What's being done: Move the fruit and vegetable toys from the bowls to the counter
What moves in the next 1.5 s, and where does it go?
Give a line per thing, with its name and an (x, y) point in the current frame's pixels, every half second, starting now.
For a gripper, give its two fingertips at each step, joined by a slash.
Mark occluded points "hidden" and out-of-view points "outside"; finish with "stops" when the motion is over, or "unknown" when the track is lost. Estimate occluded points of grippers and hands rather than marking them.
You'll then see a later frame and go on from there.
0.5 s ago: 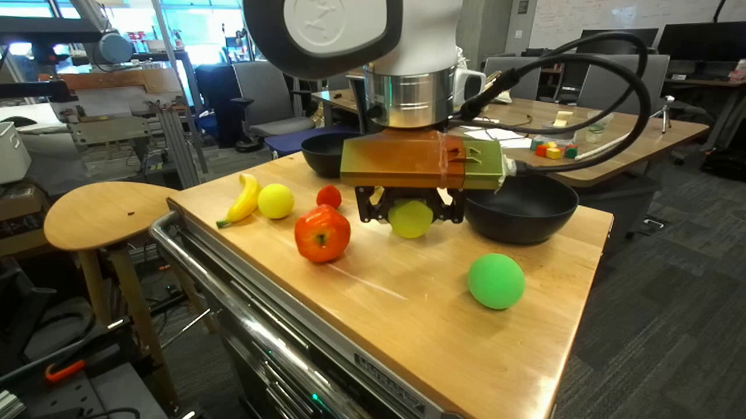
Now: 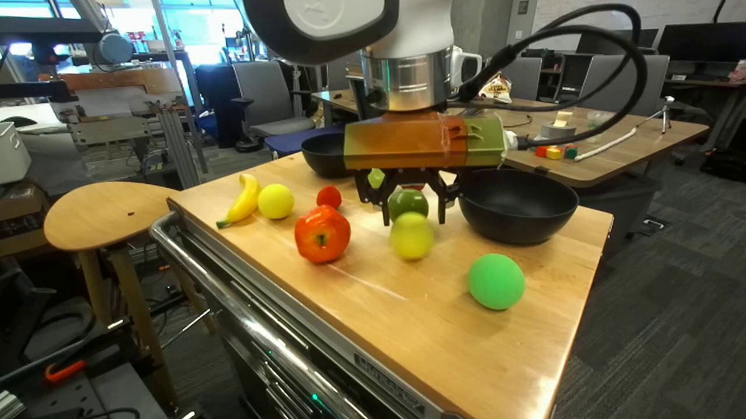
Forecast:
yellow ball-shaped toy fruit: (411, 236) (434, 240) (424, 237) (416, 239)
gripper: (438, 222)/(389, 225) (438, 155)/(369, 160) stops

